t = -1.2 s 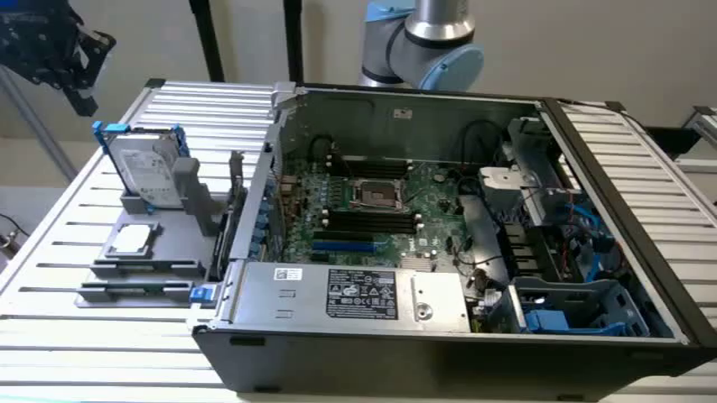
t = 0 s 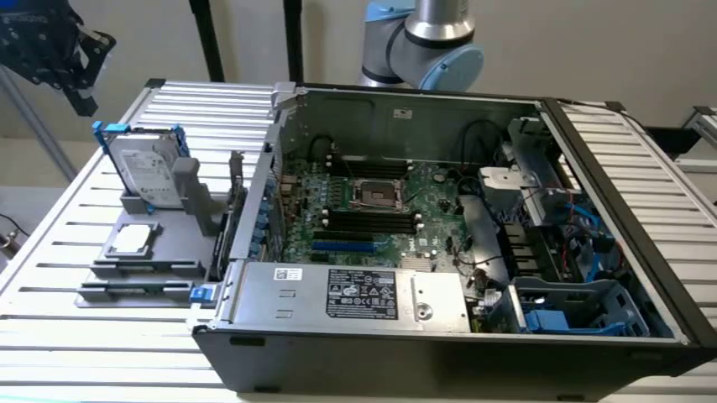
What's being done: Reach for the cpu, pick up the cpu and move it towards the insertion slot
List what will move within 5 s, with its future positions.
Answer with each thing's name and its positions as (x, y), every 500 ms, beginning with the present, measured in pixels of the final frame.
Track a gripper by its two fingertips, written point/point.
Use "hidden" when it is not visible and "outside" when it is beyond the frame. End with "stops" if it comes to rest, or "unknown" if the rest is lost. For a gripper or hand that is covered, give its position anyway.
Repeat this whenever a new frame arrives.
black two-finger gripper: (83, 114)/(91, 113) (80, 122)/(88, 121) (77, 130)/(85, 128) (74, 137)/(83, 136) (72, 144)/(81, 143) (71, 149)/(84, 148) (70, 153)/(87, 154) (69, 157)/(91, 159) (67, 161)/(99, 162) (64, 165)/(107, 166) (64, 169)/(113, 170)

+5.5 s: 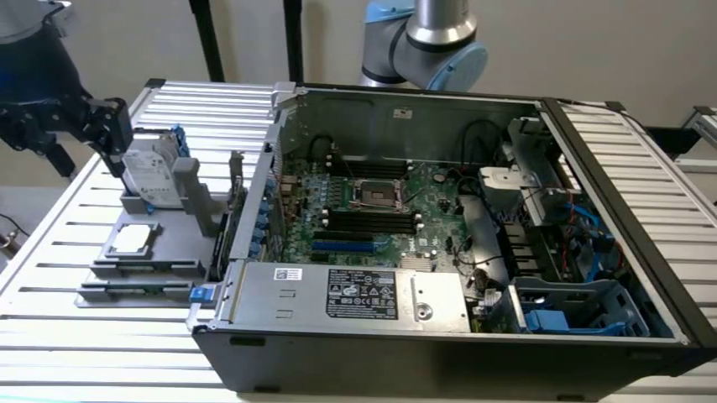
black two-finger gripper: (68, 175)/(117, 176) (72, 180)/(120, 181) (75, 184)/(123, 186) (77, 189)/(125, 191) (79, 194)/(126, 196) (81, 199)/(128, 201) (84, 204)/(130, 205) (87, 208)/(133, 209) (90, 212)/(135, 213) (93, 216)/(137, 217) (96, 221)/(140, 222)

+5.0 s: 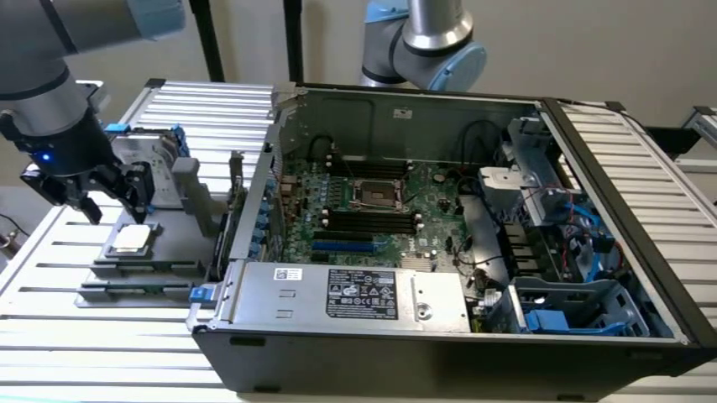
black two-finger gripper: (96, 221)/(140, 222) (99, 224)/(142, 225) (101, 228)/(145, 229) (103, 232)/(147, 233) (105, 236)/(149, 237) (107, 238)/(150, 239) stops

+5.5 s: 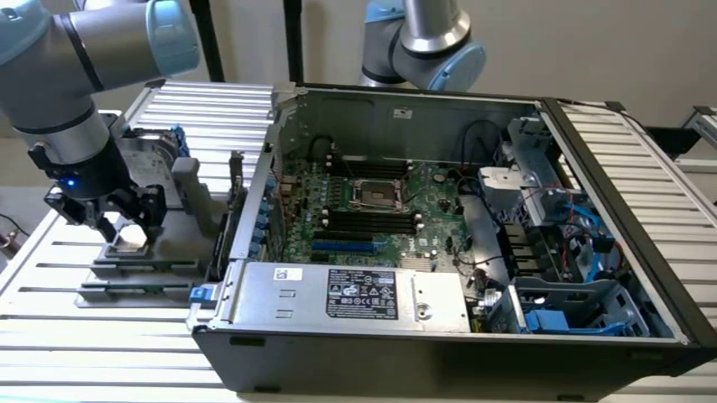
square silver CPU: (131, 238) (131, 238) (131, 238) (131, 238) (131, 237) (130, 236) (130, 235) (125, 226) (120, 218) (117, 207) (115, 195)
black two-finger gripper: (111, 240)/(152, 241) (111, 240)/(152, 241) (113, 240)/(151, 241) (117, 241)/(149, 242) (116, 240)/(149, 241) (116, 238)/(148, 240) (115, 237)/(148, 238) (109, 229)/(143, 230) (103, 220)/(138, 221) (100, 209)/(136, 210) (98, 197)/(136, 198)

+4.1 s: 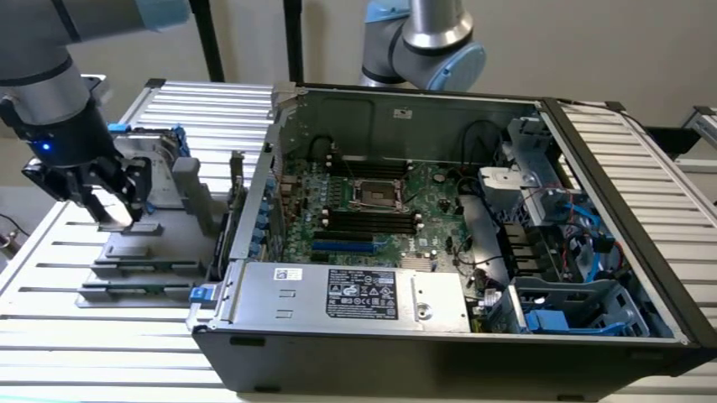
square silver CPU: (119, 216) (117, 205) (115, 193) (113, 182) (118, 171) (133, 163) (147, 154) (164, 146) (182, 140) (202, 134) (222, 130)
black two-finger gripper: (102, 218)/(137, 219) (100, 206)/(136, 208) (98, 195)/(135, 196) (95, 183)/(135, 184) (100, 172)/(140, 173) (113, 163)/(156, 165) (127, 154)/(171, 156) (144, 147)/(188, 149) (162, 141)/(206, 142) (181, 135)/(225, 137) (201, 131)/(246, 134)

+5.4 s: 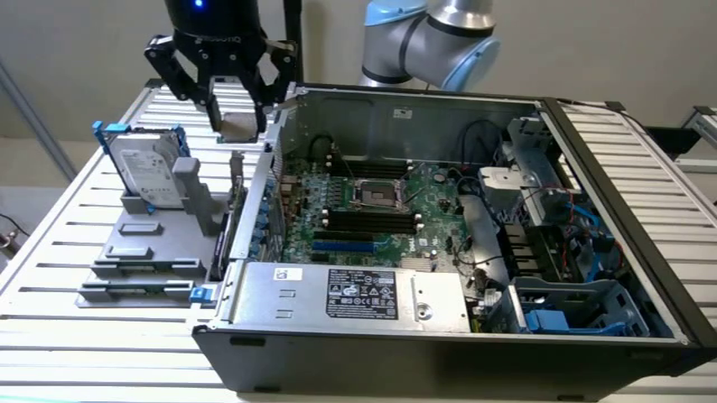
square silver CPU: (239, 128) (259, 127) (278, 127) (297, 127) (315, 127) (332, 128) (348, 129) (364, 131) (372, 131) stops
black two-finger gripper: (217, 129)/(262, 131) (238, 129)/(282, 131) (257, 129)/(302, 131) (276, 129)/(319, 131) (295, 130)/(337, 131) (312, 131)/(353, 132) (329, 132)/(369, 133) (345, 134)/(385, 135) (353, 133)/(392, 134) stops

